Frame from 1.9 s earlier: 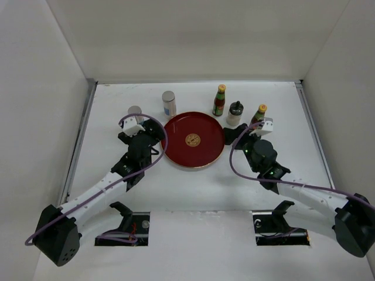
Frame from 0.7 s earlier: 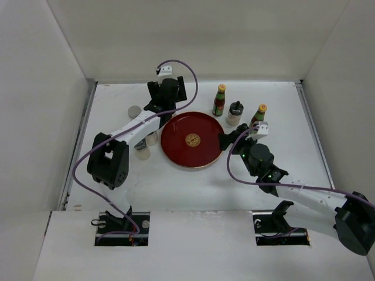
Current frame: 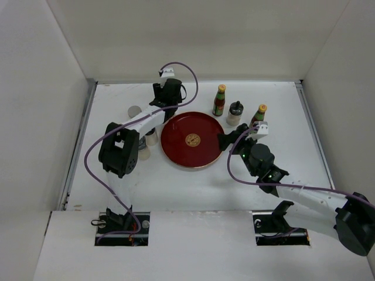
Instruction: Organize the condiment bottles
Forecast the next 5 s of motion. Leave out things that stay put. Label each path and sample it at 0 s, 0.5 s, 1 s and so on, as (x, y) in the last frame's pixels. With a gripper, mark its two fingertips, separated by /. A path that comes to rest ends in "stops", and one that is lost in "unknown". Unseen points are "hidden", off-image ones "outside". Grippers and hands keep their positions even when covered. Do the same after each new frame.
robot's left gripper: (162, 97)/(174, 96) (164, 89)/(177, 87) (178, 105)/(190, 105) (173, 107)/(193, 107) (135, 104)/(156, 96) (127, 120)/(146, 112) (129, 116)/(141, 111) (132, 94)/(146, 89) (162, 107)/(176, 105) (168, 118)/(182, 117) (163, 120)/(184, 118)
robot's right gripper: (218, 134)/(235, 134) (217, 134)/(234, 134) (218, 134)/(235, 134) (218, 134)/(235, 134) (217, 134)/(234, 134) (213, 139)/(230, 138) (212, 139)/(229, 138) (212, 138)/(229, 138) (213, 137)/(229, 136) stops

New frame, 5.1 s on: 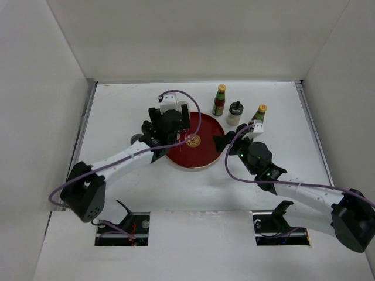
clear-top grinder jar: (141, 148) hidden (141, 148) hidden (170, 141) stops
robot's left gripper: (162, 117)/(184, 115) (126, 136)/(148, 128) (129, 142)/(146, 136) (131, 142)/(145, 138) (164, 134)/(179, 134) (165, 133)/(181, 133) (156, 128)/(176, 127) (137, 131)/(156, 127) (140, 130)/(153, 126) (137, 121)/(151, 118) (179, 126)/(194, 128)

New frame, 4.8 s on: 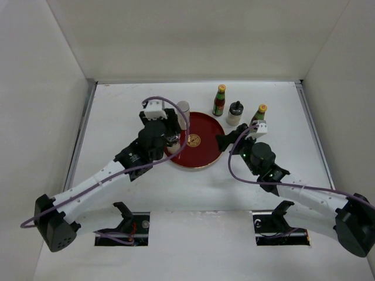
yellow-cap sauce bottle: (219, 101) (219, 101) (219, 101) (219, 101) (219, 101) (219, 101) (219, 101) (217, 101) (206, 106) (193, 121) (188, 129)
robot's left gripper: (160, 116)/(176, 115) (188, 137)/(201, 140) (183, 145)/(196, 149) (179, 140)/(200, 145) (162, 126)/(167, 126) (140, 141)/(145, 139) (142, 141)/(148, 138) stops
robot's right gripper: (217, 134)/(233, 134) (223, 131)/(239, 133) (224, 130)/(240, 132) (228, 132)/(237, 133) (214, 108)/(231, 109) (214, 88)/(231, 89) (218, 90)/(229, 89) (219, 87)/(227, 87) (210, 88)/(218, 87) (187, 112)/(194, 109) (180, 116)/(196, 112)

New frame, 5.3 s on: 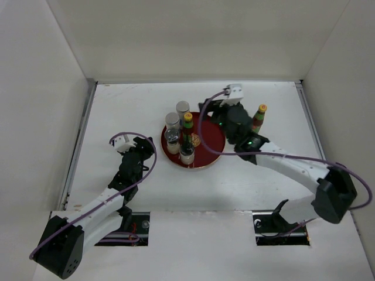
yellow-cap sauce bottle: (258, 120) (258, 120) (257, 112) (256, 101) (216, 110) (205, 108) (197, 110) stops
robot's right gripper: (200, 103)/(219, 100) (257, 102)/(275, 108) (262, 105)/(269, 108) (262, 82)/(270, 84) (215, 88)/(223, 87) (202, 93)/(209, 93) (193, 96)/(203, 95) (213, 83)/(232, 85) (230, 108)/(249, 110) (229, 101)/(246, 103) (231, 106)/(244, 107)

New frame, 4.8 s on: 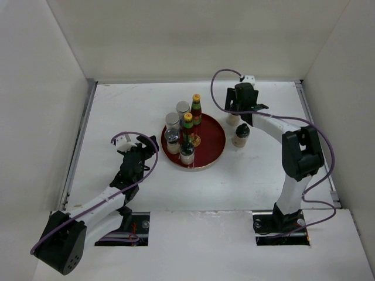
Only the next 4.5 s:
black-cap jar of pale seasoning: (235, 114) (233, 114) (206, 122) (206, 126) stops
black-cap jar of tan seasoning: (241, 135) (241, 135) (241, 135) hidden (241, 135) (241, 135) (220, 136) (208, 145) stops
robot's left gripper: (141, 142)/(153, 136) (141, 142)/(153, 136) (140, 142)/(153, 136) (140, 142)/(153, 135) (141, 143)/(154, 136) (141, 142)/(154, 136) (138, 144)/(156, 135) (134, 145)/(152, 136) stops
robot's right gripper: (229, 104)/(246, 106) (229, 106)/(242, 107) (201, 114)/(214, 113) (203, 117)/(222, 115) (234, 125)/(254, 128) (236, 128)/(249, 130) (216, 129)/(230, 128) (199, 139)/(216, 135) (220, 123)/(240, 124) (235, 128)/(252, 134)

